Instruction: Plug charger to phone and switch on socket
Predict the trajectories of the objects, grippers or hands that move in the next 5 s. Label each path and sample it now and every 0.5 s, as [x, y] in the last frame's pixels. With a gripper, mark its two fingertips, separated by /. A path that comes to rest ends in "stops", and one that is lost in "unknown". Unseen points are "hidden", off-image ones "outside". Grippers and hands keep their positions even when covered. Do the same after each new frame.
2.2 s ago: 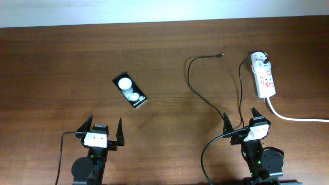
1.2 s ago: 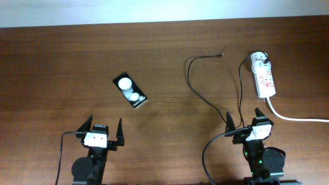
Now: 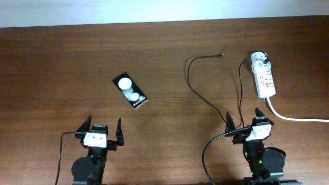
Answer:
black smartphone: [130, 90] [130, 90] [130, 90] [130, 90] [130, 90] [130, 90] [130, 90] [130, 90] [130, 90] [128, 91] [122, 92]
robot's left gripper: [91, 116]/[119, 118] [90, 115]/[118, 117] [80, 108]/[111, 109] [108, 104]/[133, 106] [95, 90]/[121, 76] [111, 94]/[132, 82] [118, 95]/[137, 83] [121, 97]/[139, 84] [122, 98]/[139, 86] [123, 98]/[137, 88] [123, 100]/[137, 91]

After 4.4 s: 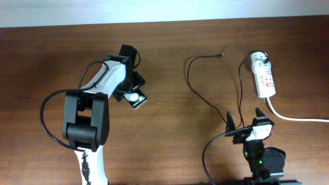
black smartphone: [130, 90] [123, 92] [116, 93] [132, 97] [147, 101] [149, 102] [140, 104] [119, 108] [127, 97] [144, 96] [144, 96]
robot's left gripper: [122, 98]/[138, 87] [123, 100]/[137, 91] [107, 94]/[124, 83] [120, 107]/[138, 96] [144, 107]/[158, 96] [145, 107]/[159, 96] [138, 108]/[152, 97] [104, 115]/[123, 109] [120, 103]/[132, 89] [138, 103]/[150, 89] [138, 103]/[150, 89]
robot's right gripper: [229, 113]/[256, 109] [229, 113]/[256, 109] [229, 113]/[256, 109] [229, 113]/[256, 109] [229, 113]/[256, 109] [229, 113]/[256, 109] [229, 113]/[256, 109] [229, 113]/[256, 109] [210, 125]/[222, 118] [198, 132]/[205, 124] [152, 113]/[164, 108]

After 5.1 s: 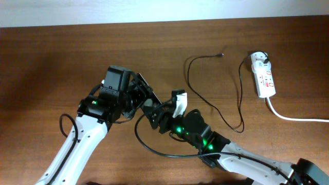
black smartphone: [144, 96] [147, 98] [149, 100] [152, 101] [149, 105] [145, 109] [145, 109] [139, 111] [140, 111] [141, 111] [143, 110]
black charger cable: [222, 92] [222, 92] [222, 92] [222, 92] [222, 92] [222, 92] [222, 92] [222, 93] [226, 95] [230, 98] [234, 101]
robot's left gripper: [138, 103]/[150, 89] [140, 104]/[151, 90] [142, 106]/[157, 89] [116, 136]/[130, 119] [147, 121]/[150, 103] [151, 108]/[151, 103] [148, 105]/[148, 104] [139, 109]/[139, 109] stops
robot's right gripper: [145, 107]/[157, 103] [150, 100]/[154, 99] [152, 102]/[152, 102] [173, 97]/[173, 97] [157, 116]/[157, 116] [156, 111]/[156, 111] [156, 111]/[156, 111] [169, 113]/[180, 126] [203, 64]/[219, 73] [189, 62]/[192, 64] [199, 92]/[215, 96]

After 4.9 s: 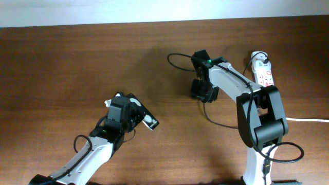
black smartphone: [141, 111] [146, 107] [150, 103] [154, 100] [158, 98] [162, 95] [164, 94] [163, 94] [163, 94] [163, 94] [161, 95]
black charger cable: [233, 100] [236, 103] [239, 106] [241, 109] [237, 113] [232, 117] [230, 120] [230, 120] [230, 120] [230, 119] [227, 118]
robot's left gripper: [142, 110]/[142, 109] [142, 110]/[142, 109] [142, 110]/[142, 109] [163, 92]/[164, 92] [168, 90]/[168, 90] [168, 90]/[168, 89] [168, 91]/[168, 91] [167, 91]/[167, 90] [167, 90]/[167, 90] [167, 91]/[167, 91] [165, 90]/[165, 89]
robot's right gripper: [197, 98]/[205, 100] [222, 80]/[231, 89] [198, 86]/[198, 86] [207, 102]/[207, 102] [185, 138]/[185, 138] [181, 132]/[182, 132] [181, 132]/[181, 132] [181, 131]/[181, 131] [181, 131]/[181, 131] [180, 130]/[180, 130] [175, 126]/[175, 126]

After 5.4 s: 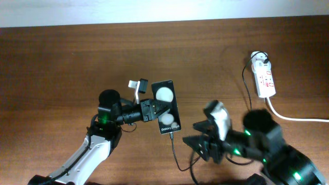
black smartphone: [166, 107] [157, 87] [169, 87] [164, 92] [162, 93] stops
black charger cable: [225, 125] [220, 119] stops
robot's left gripper: [171, 104]/[171, 104] [160, 86]/[160, 86] [173, 87]/[173, 87] [167, 92]/[170, 91] [153, 92]/[169, 87] [102, 77]/[131, 76] [54, 150]/[88, 139] outside/[66, 184] outside stops
robot's right gripper: [184, 137]/[192, 126] [194, 155]/[212, 135] [194, 155]/[212, 135] [194, 155]/[212, 135] [194, 155]/[212, 135] [194, 155]/[212, 135] [194, 155]/[212, 135] [197, 135]/[220, 125] [282, 75]/[282, 75] [275, 74]/[275, 74] [270, 67]/[270, 67]

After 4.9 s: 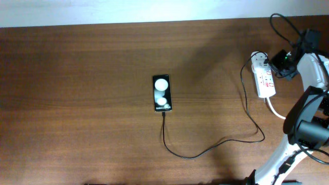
robot's left gripper: outside outside outside outside outside [30, 181]/[60, 164] [68, 122]/[91, 111] [81, 120]/[108, 116] [79, 120]/[107, 115] [79, 119]/[107, 115] [84, 117]/[112, 117]
robot's right gripper: [273, 68]/[273, 68] [269, 72]/[269, 72] [286, 71]/[286, 71] outside [291, 96]/[294, 94] outside outside outside outside outside outside

